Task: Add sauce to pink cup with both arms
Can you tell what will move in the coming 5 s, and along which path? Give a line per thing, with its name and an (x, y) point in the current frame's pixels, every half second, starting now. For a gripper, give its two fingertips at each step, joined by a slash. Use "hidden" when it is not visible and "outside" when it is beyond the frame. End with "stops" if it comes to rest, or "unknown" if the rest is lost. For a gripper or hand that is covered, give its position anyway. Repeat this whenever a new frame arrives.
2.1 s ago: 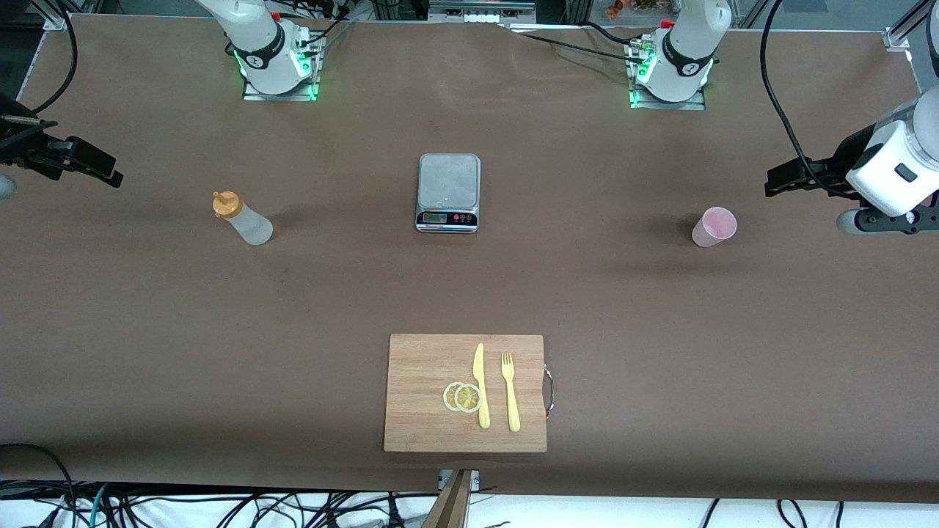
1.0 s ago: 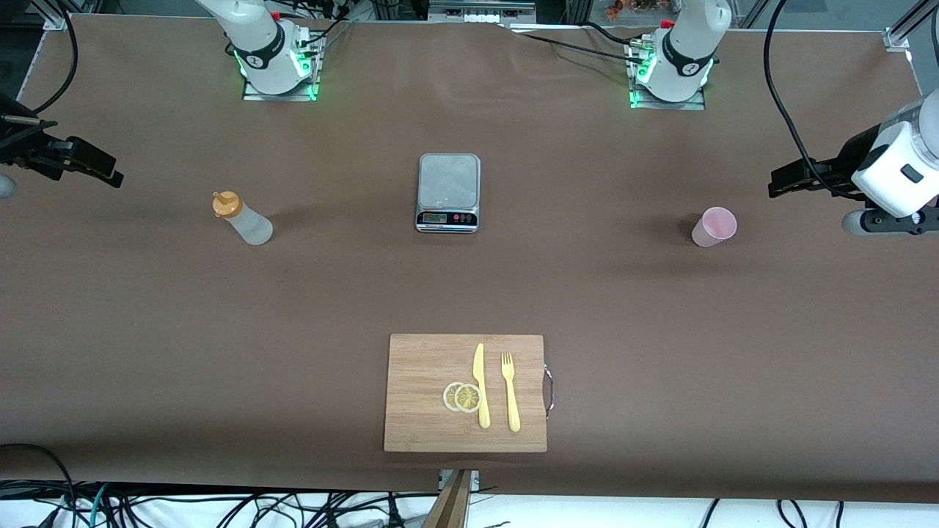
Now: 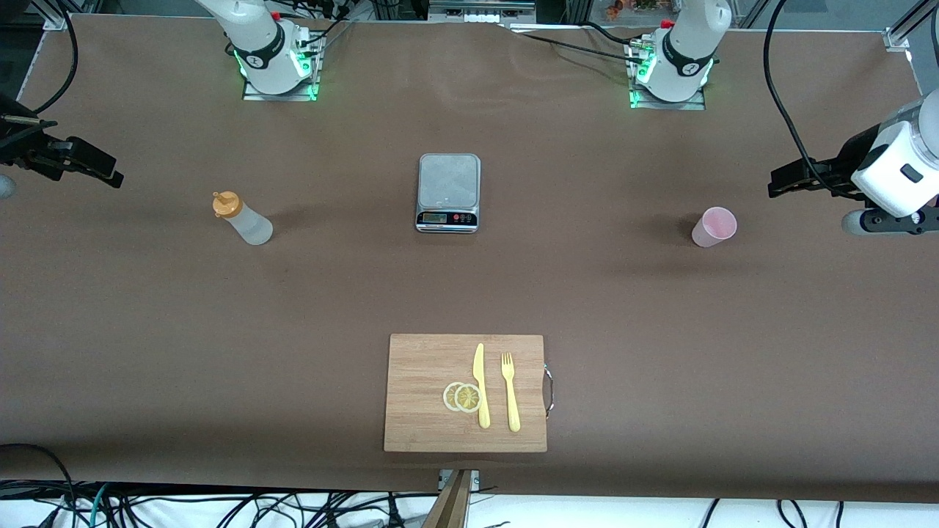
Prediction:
robot's left gripper: (772, 191)/(829, 189) (772, 191)/(829, 189) (773, 191)/(830, 189) (779, 208)/(836, 209) (770, 238)/(818, 240) (736, 233)/(777, 236) (724, 221)/(763, 224) (719, 222)/(757, 226) (721, 220)/(758, 224) (719, 221)/(750, 225) (722, 226)/(727, 226)

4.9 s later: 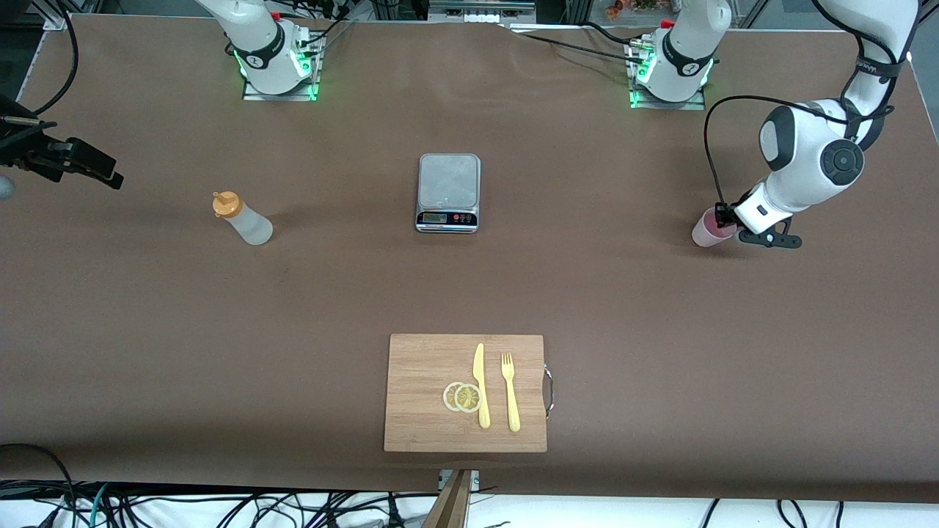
pink cup: (714, 226) (699, 236) (593, 227) (496, 181) (453, 163) stops
robot's left gripper: (719, 224)/(730, 225) (711, 238)/(713, 238) (604, 228)/(606, 228) (509, 181)/(510, 182) (465, 164)/(466, 164) (463, 166)/(465, 167) (455, 169)/(470, 171) (445, 161)/(486, 162) (533, 187)/(581, 187) (710, 196)/(759, 200) (763, 183)/(817, 187)
robot's right gripper: (62, 177)/(117, 184) (62, 177)/(117, 184) (62, 177)/(117, 184) (62, 177)/(117, 184) (62, 177)/(117, 184) (62, 177)/(117, 184) (71, 184)/(125, 190) (107, 211)/(158, 206) (127, 234)/(159, 200) (162, 235)/(170, 192) (206, 242)/(204, 202)

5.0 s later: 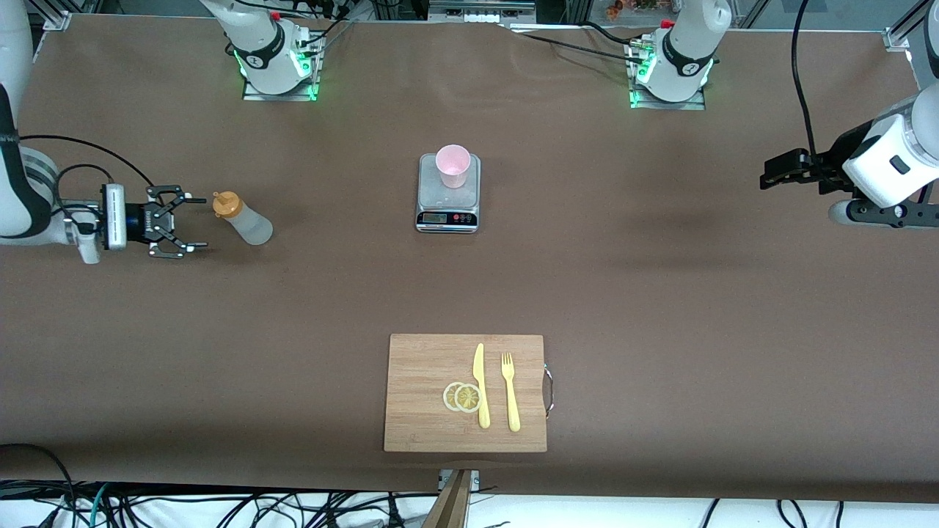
sauce bottle with orange cap: (244, 219) (244, 219) (246, 219) (250, 222) (260, 226) (284, 227) (317, 214) (355, 194) (377, 175) (384, 163) (390, 161)
robot's right gripper: (209, 242)/(207, 202) (239, 237)/(236, 199) (257, 236)/(251, 200) (269, 231)/(264, 207) (279, 228)/(276, 215) (308, 228)/(304, 218) (337, 211)/(332, 201) (359, 195)/(356, 184) (377, 175)/(374, 164) (382, 166)/(381, 156) (387, 168)/(386, 157)

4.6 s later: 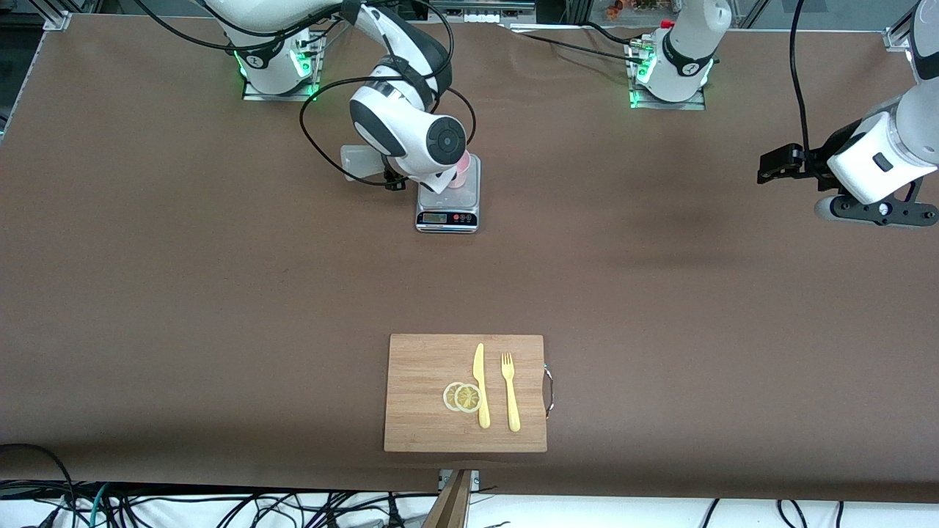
sauce bottle with orange cap: (386, 161) (391, 161) (393, 165) (376, 182) (338, 211) (286, 234) (261, 233) (254, 225) stops
robot's right gripper: (382, 166)/(380, 155) (388, 168)/(387, 157) (391, 172)/(390, 161) (380, 186)/(378, 175) (351, 216)/(347, 206) (307, 235)/(302, 224) (285, 232)/(280, 223) (275, 218)/(271, 209) (269, 229)/(258, 202) (238, 230)/(222, 197) (190, 235)/(177, 196)

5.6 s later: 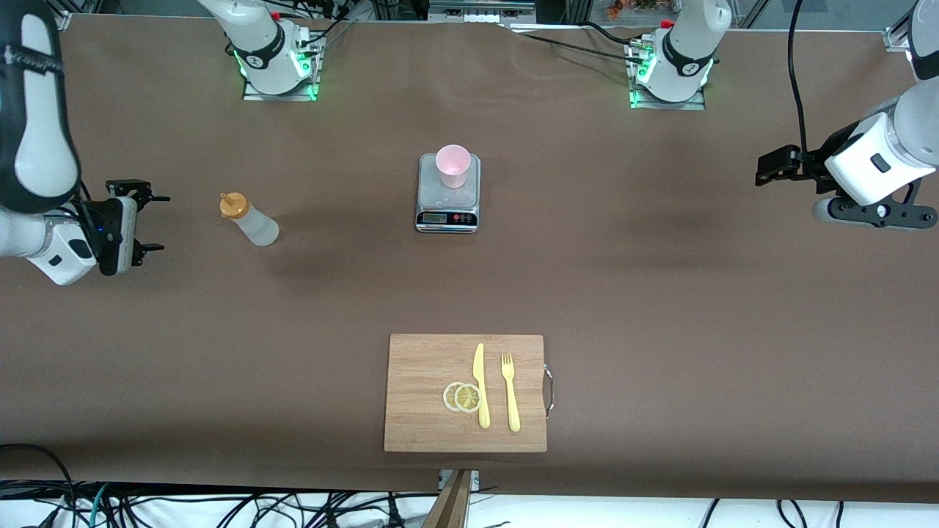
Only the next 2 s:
robot's right gripper: (159, 244)/(165, 200) (146, 231)/(180, 198) (134, 210)/(184, 201) (104, 187)/(157, 195) (52, 169)/(108, 177)

